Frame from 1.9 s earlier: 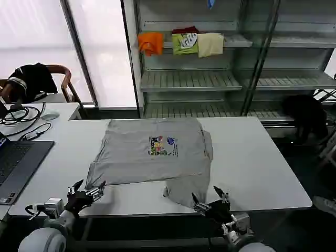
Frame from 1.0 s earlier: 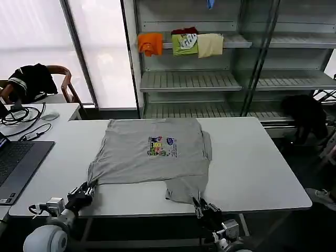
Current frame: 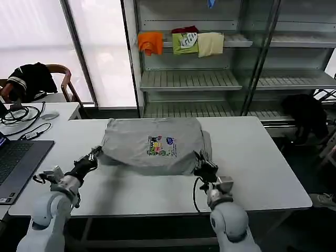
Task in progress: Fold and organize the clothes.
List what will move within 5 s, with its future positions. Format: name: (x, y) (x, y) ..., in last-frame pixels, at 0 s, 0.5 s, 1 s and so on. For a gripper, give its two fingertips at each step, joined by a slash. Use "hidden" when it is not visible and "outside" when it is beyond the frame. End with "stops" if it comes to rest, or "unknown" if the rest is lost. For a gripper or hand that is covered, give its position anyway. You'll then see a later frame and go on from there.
gray printed shirt: (156, 146) (155, 143) (155, 140) (155, 140) (155, 140) (155, 140) (155, 141) (156, 147) (155, 161) (152, 172) (151, 174)
robot's left gripper: (100, 147)/(100, 147) (99, 141)/(99, 141) (92, 144)/(106, 140) (87, 145)/(103, 143) (92, 154)/(107, 153) (99, 158)/(100, 158) (100, 159)/(100, 159) (97, 161)/(97, 161) (86, 183)/(86, 183) (70, 200)/(90, 196) (63, 180)/(84, 177)
robot's right gripper: (194, 143)/(194, 143) (188, 128)/(188, 128) (183, 124)/(199, 122) (185, 126)/(202, 124) (195, 149)/(211, 147) (207, 155)/(207, 155) (205, 155)/(205, 155) (206, 160)/(206, 160) (210, 181)/(210, 181) (200, 200)/(220, 196) (200, 170)/(221, 167)

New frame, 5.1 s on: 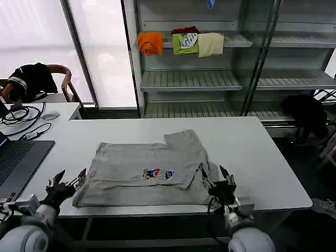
gray printed shirt: (151, 174) (151, 174) (151, 174) (151, 174) (151, 174) (150, 173) (147, 174) (147, 177) (147, 180) (147, 184) (148, 185)
robot's left gripper: (66, 172)/(86, 170) (83, 139)/(100, 139) (95, 140)/(109, 139) (102, 143)/(107, 143) (104, 145)/(104, 145) (104, 144)/(104, 144) (97, 135)/(97, 135) (97, 148)/(97, 148) (91, 162)/(91, 162) (81, 171)/(96, 169) (77, 178)/(91, 177)
robot's right gripper: (197, 158)/(217, 156) (181, 125)/(198, 122) (179, 129)/(193, 126) (187, 133)/(190, 132) (187, 135)/(187, 135) (185, 131)/(185, 131) (183, 128)/(183, 128) (196, 150)/(196, 150) (197, 166)/(197, 166) (197, 177)/(215, 173) (208, 157)/(227, 155)

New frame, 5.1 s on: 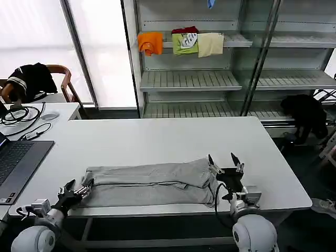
gray printed shirt: (148, 185) (148, 185) (140, 184) (101, 178) (102, 178) (118, 179) (123, 179) stops
robot's left gripper: (84, 179)/(86, 179) (90, 183)/(90, 183) (89, 176)/(89, 176) (41, 157)/(41, 157) (57, 146)/(57, 146) (117, 154)/(117, 154) (135, 164)/(152, 167) (131, 152)/(150, 154) (91, 157)/(109, 155) (87, 172)/(101, 170) (98, 177)/(98, 177)
robot's right gripper: (209, 151)/(229, 149) (214, 138)/(234, 138) (216, 138)/(236, 138) (213, 148)/(232, 147) (213, 153)/(232, 152) (218, 158)/(237, 157) (218, 158)/(237, 158) (217, 158)/(235, 157) (213, 159)/(231, 158) stops

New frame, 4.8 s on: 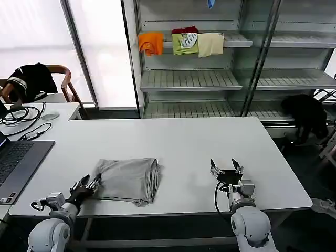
gray printed shirt: (123, 180) (126, 181) (93, 173) (41, 160) (69, 163) (118, 171) (144, 169) (146, 169) (146, 169) (155, 168) (163, 168)
robot's left gripper: (95, 176)/(95, 176) (101, 177)/(101, 177) (79, 163)/(79, 163) (17, 136)/(18, 136) (73, 155)/(73, 155) (140, 162)/(140, 162) (163, 151)/(181, 156) (124, 136)/(143, 137) (91, 140)/(110, 137) (86, 146)/(105, 142) (87, 149)/(106, 146)
robot's right gripper: (212, 157)/(230, 156) (213, 157)/(231, 156) (213, 158)/(231, 157) (213, 160)/(231, 160) (217, 166)/(235, 166) (218, 166)/(235, 166) (204, 162)/(222, 162) (179, 166)/(179, 166) (169, 171)/(169, 171) (178, 158)/(178, 158) (182, 161)/(198, 163)

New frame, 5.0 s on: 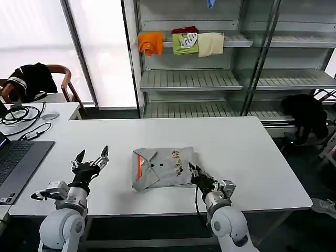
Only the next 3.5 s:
robot's left gripper: (87, 149)/(106, 146) (87, 153)/(106, 150) (86, 156)/(105, 153) (89, 159)/(107, 157) (83, 162)/(101, 160) stops
robot's right gripper: (182, 161)/(198, 163) (202, 162)/(219, 160) (221, 159)/(240, 154) (231, 157)/(250, 151) (233, 158)/(251, 152) (224, 156)/(242, 150) (217, 154)/(235, 147) (215, 158)/(232, 152)

